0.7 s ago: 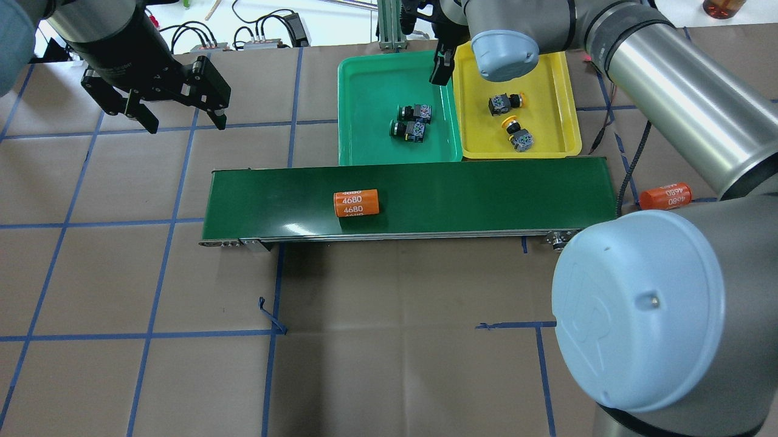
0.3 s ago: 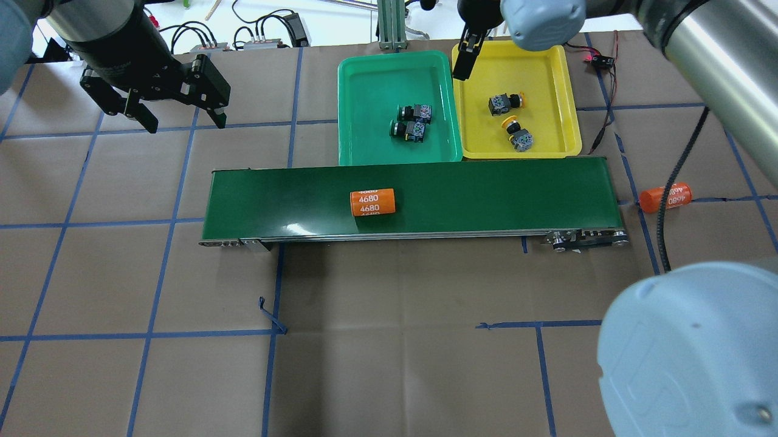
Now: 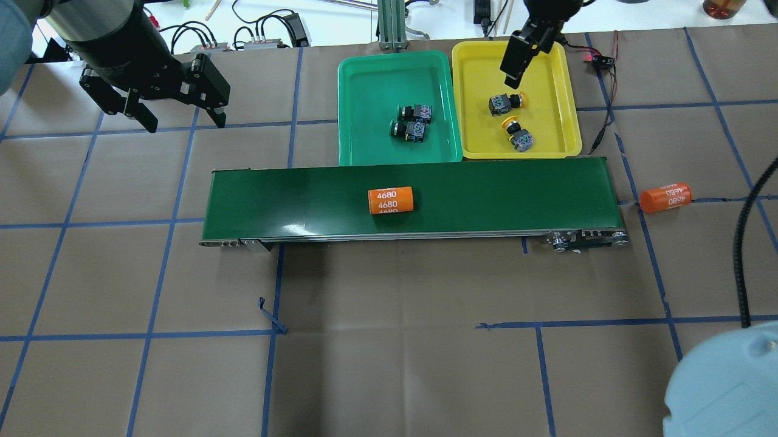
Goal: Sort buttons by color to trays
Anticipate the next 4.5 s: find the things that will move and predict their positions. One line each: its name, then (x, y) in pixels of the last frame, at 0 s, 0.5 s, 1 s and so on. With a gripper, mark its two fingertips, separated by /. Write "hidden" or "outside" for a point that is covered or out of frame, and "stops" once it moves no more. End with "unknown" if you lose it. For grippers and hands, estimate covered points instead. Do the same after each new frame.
orange cylinder marked 4680: (390, 200) (413, 194) (438, 194) (463, 195) (487, 194) (511, 193) (535, 193) (559, 192) (584, 191) (611, 190)
robot's right gripper: (511, 85)/(542, 53) (553, 101)/(610, 87) (559, 96)/(632, 101) (553, 104)/(622, 112) (550, 101)/(617, 110) (549, 107)/(616, 116) (544, 113)/(612, 120) (539, 118)/(606, 120) stops

